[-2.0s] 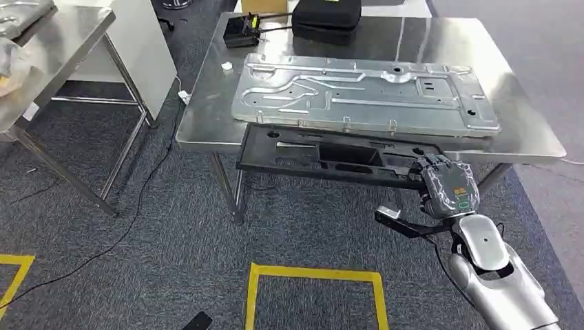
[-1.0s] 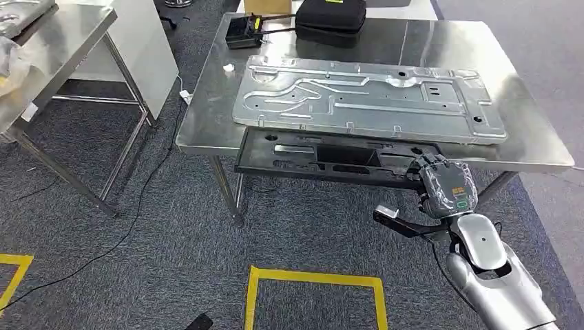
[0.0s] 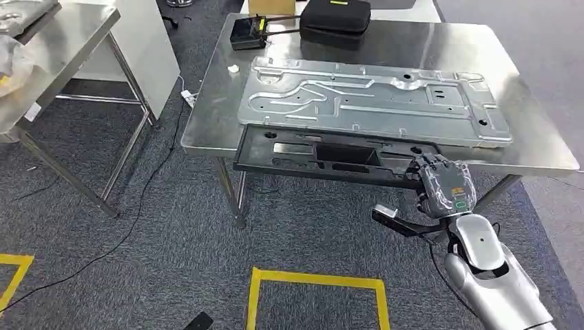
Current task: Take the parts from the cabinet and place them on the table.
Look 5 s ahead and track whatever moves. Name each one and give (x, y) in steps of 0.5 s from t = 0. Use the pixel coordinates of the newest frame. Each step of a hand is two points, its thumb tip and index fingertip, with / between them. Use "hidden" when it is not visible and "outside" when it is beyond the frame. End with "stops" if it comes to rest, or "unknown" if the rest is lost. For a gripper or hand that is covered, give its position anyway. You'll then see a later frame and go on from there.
black plastic license plate frame: (339, 156) (343, 145) (346, 139) (346, 143) (345, 146) (347, 145) (349, 146) (350, 149) (348, 151) (348, 154) (349, 148)
right robot hand: (412, 178)/(409, 165) (415, 169)/(412, 156) (417, 164)/(413, 151) (417, 166)/(413, 154) (417, 170)/(413, 157) (418, 171)/(414, 160) (419, 173)/(416, 162) (419, 174)/(415, 163) (417, 174)/(414, 163) (416, 176)/(413, 166) (417, 170)/(414, 160)

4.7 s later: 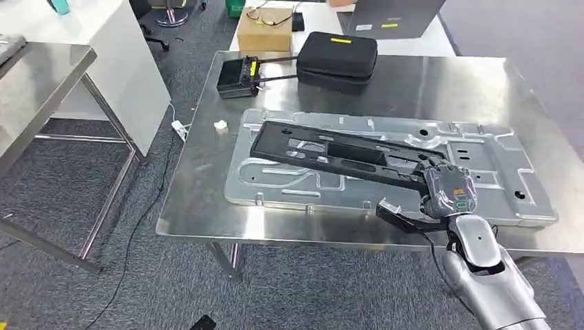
black plastic license plate frame: (349, 156) (350, 143) (353, 138) (343, 149) (341, 151) (350, 152) (341, 153) (356, 146) (355, 141) (360, 149) (348, 148)
right robot hand: (416, 177)/(413, 167) (418, 165)/(414, 156) (416, 155)/(413, 146) (404, 165)/(401, 154) (401, 164)/(399, 151) (407, 174)/(402, 140) (410, 178)/(407, 135) (425, 171)/(425, 116) (435, 163)/(437, 103) (439, 166)/(440, 108) (438, 165)/(439, 108)

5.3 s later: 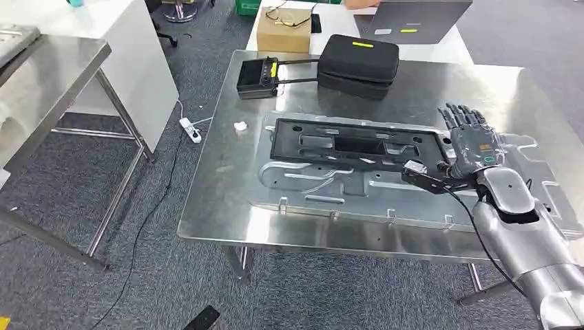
black plastic license plate frame: (357, 146) (347, 136) (354, 127) (345, 120) (352, 115) (352, 103) (350, 92) (350, 86) (351, 81) (350, 75) (347, 66)
right robot hand: (437, 166)/(438, 108) (437, 170)/(438, 113) (436, 172)/(437, 114) (438, 174)/(440, 116) (439, 173)/(442, 115) (440, 173)/(443, 115) (441, 173)/(444, 116) (441, 174)/(445, 117) stops

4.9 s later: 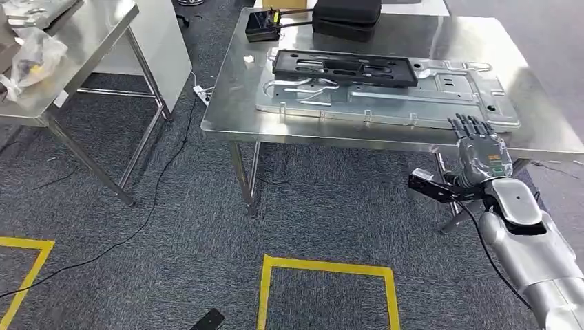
black plastic license plate frame: (344, 67) (351, 60) (343, 53) (348, 46) (341, 39) (342, 34) (339, 29) (340, 24) (334, 16) (335, 14) (337, 12)
right robot hand: (443, 176)/(448, 119) (444, 175)/(449, 117) (445, 174)/(451, 116) (448, 176)/(452, 118) (450, 172)/(456, 114) (450, 173)/(457, 115) (450, 174)/(457, 115) (449, 175)/(459, 116) (442, 176)/(461, 118) (440, 171)/(463, 120) (438, 169)/(465, 124)
human hand on the left: outside outside outside outside outside outside outside (0, 202)/(7, 213) (0, 194)/(10, 206) (3, 186)/(15, 199) (7, 178)/(20, 191)

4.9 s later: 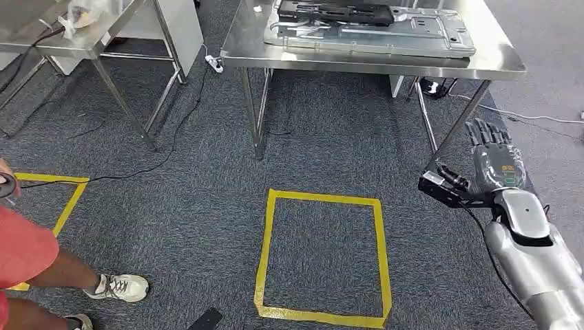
black plastic license plate frame: (336, 12) (344, 14) (339, 11) (344, 12) (340, 11) (337, 11) (333, 10) (336, 10) (333, 8) (322, 8) (289, 6)
right robot hand: (438, 167)/(465, 122) (436, 178)/(462, 133) (414, 236)/(440, 190) (373, 311)/(401, 275) outside outside outside outside outside outside outside
human hand on the left: (5, 181)/(18, 193) (16, 170)/(28, 183) (16, 172)/(30, 186) (22, 166)/(35, 181) (22, 173)/(34, 181) (23, 180)/(33, 182) (23, 187)/(32, 183) (25, 184)/(35, 183) (25, 187)/(35, 186) (24, 191)/(32, 190) outside

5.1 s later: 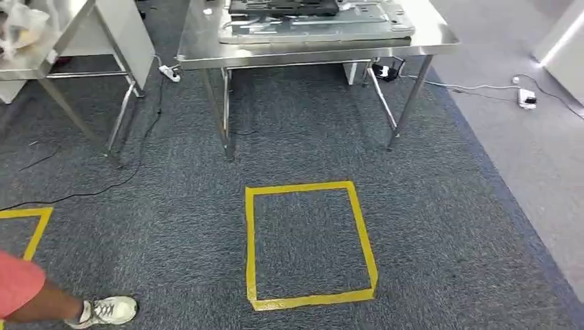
black plastic license plate frame: (283, 5) (244, 6) (185, 15) (129, 26) (72, 40) (37, 54) (3, 67) hidden hidden hidden hidden

